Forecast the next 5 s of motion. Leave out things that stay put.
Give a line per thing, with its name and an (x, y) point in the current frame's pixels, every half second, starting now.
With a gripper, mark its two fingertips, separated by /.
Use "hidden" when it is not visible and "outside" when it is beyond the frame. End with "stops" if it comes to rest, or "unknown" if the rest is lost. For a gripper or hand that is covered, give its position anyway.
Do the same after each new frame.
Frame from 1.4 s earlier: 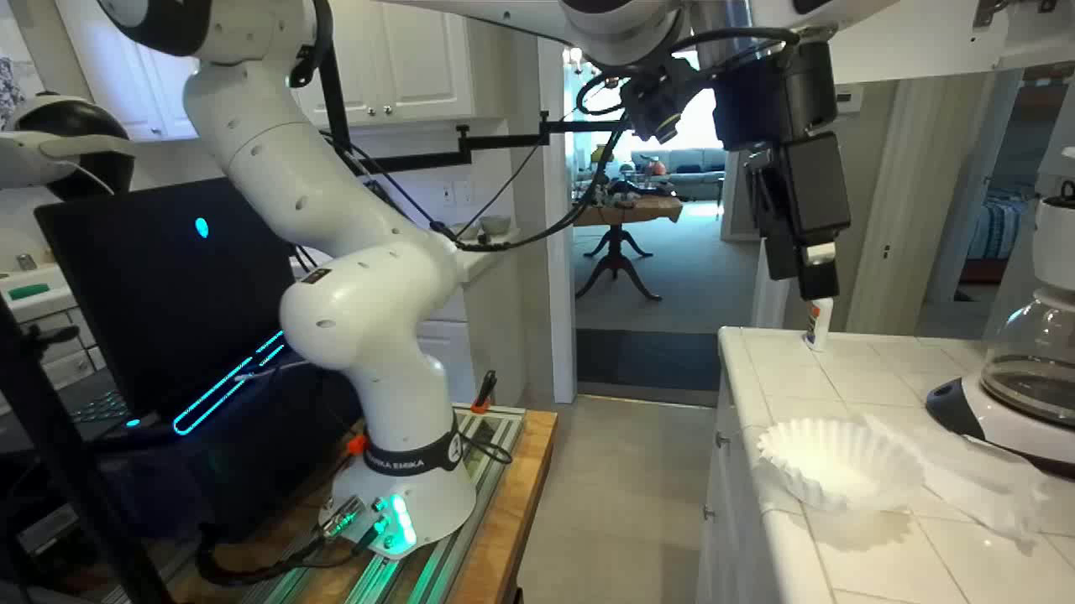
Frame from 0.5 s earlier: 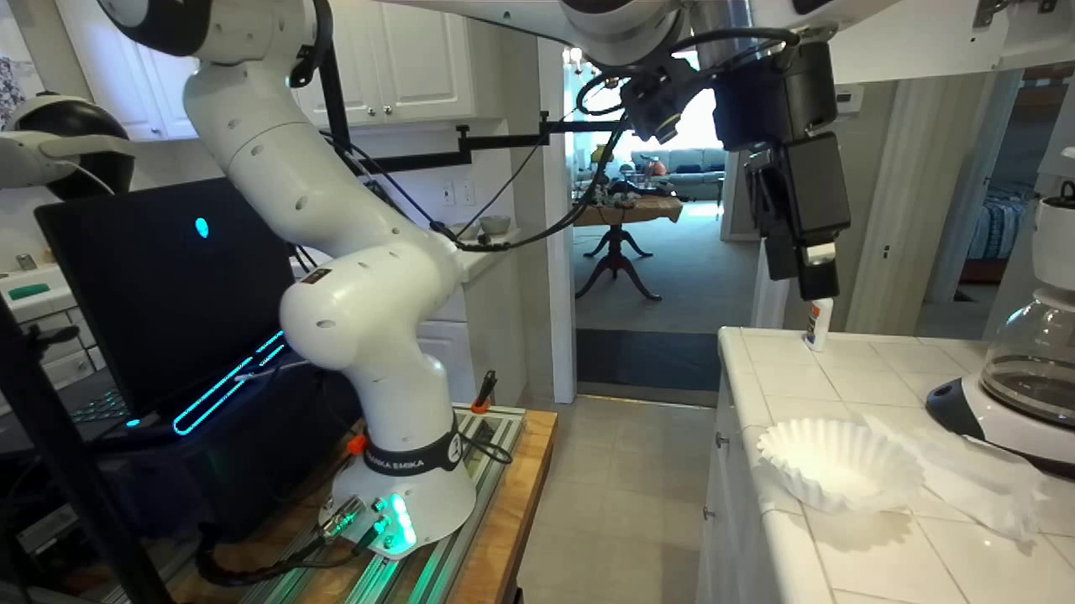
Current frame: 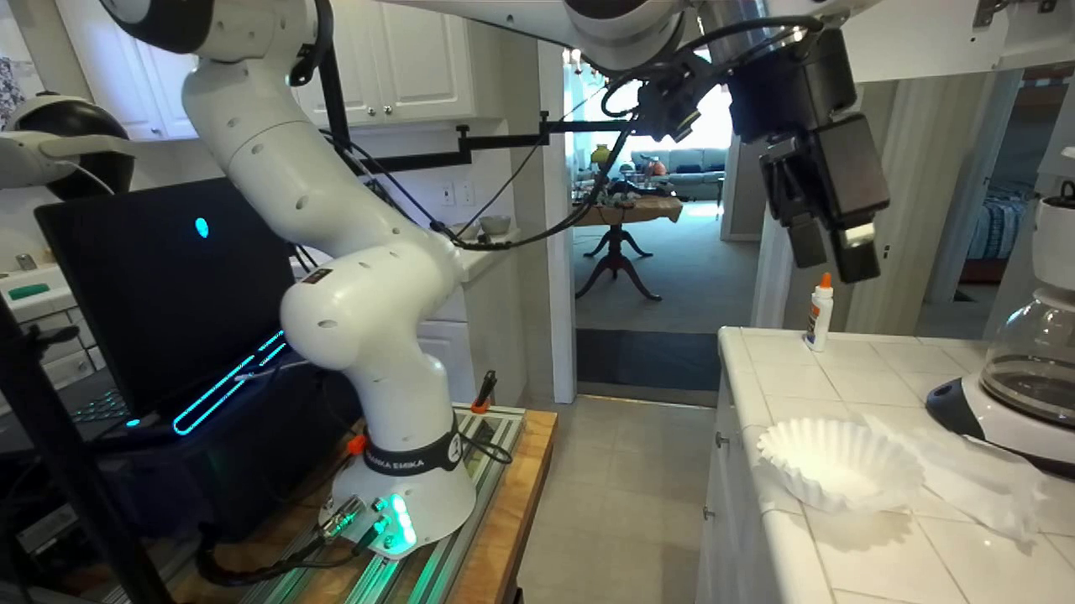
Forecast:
gripper: (863, 277)/(818, 266) (982, 216)/(892, 241) outside/(976, 178) outside/(1062, 117) outside/(1073, 116) outside/(1026, 126) (1065, 67)/(996, 151) outside/(1011, 180) (1063, 145)/(992, 214) stops

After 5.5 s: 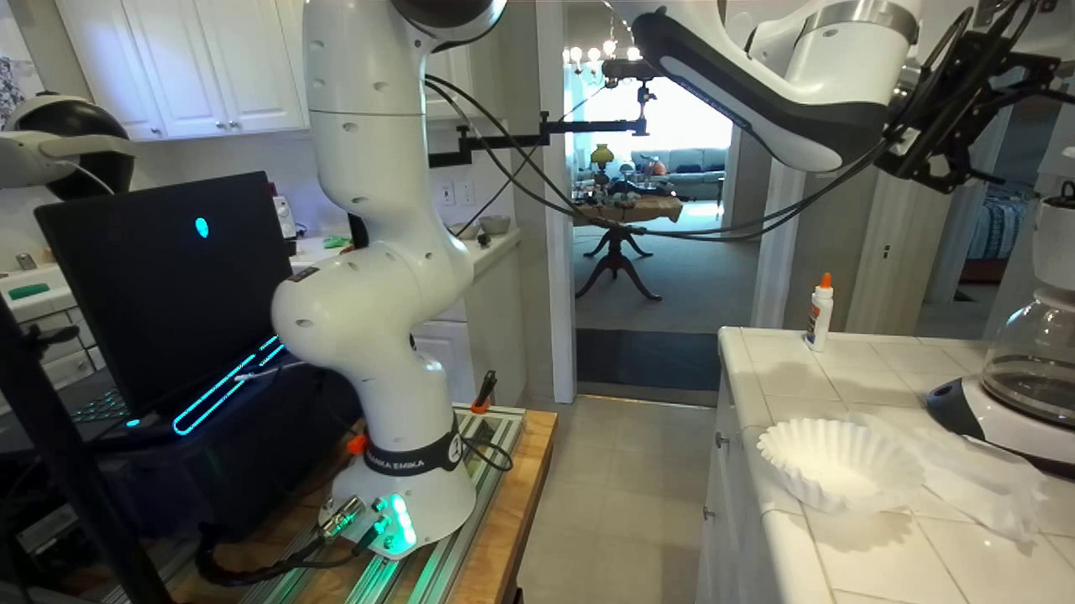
gripper: (1071, 101)/(1004, 176) outside/(1051, 167) outside/(1054, 185) outside outside (1073, 1)/(1055, 83) outside/(1056, 154) (1008, 182)/(996, 200) (1016, 170)/(1015, 171) (1054, 154)/(1053, 155) outside

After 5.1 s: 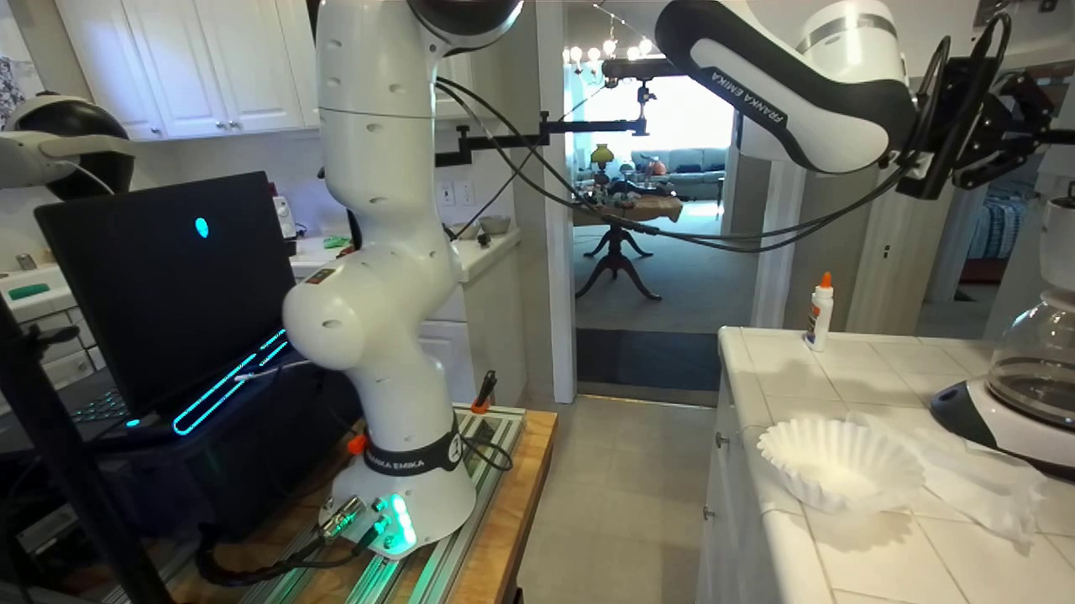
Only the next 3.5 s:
gripper: outside outside outside outside outside (1001, 128)/(996, 137) (993, 107)/(945, 154) outside/(986, 182)

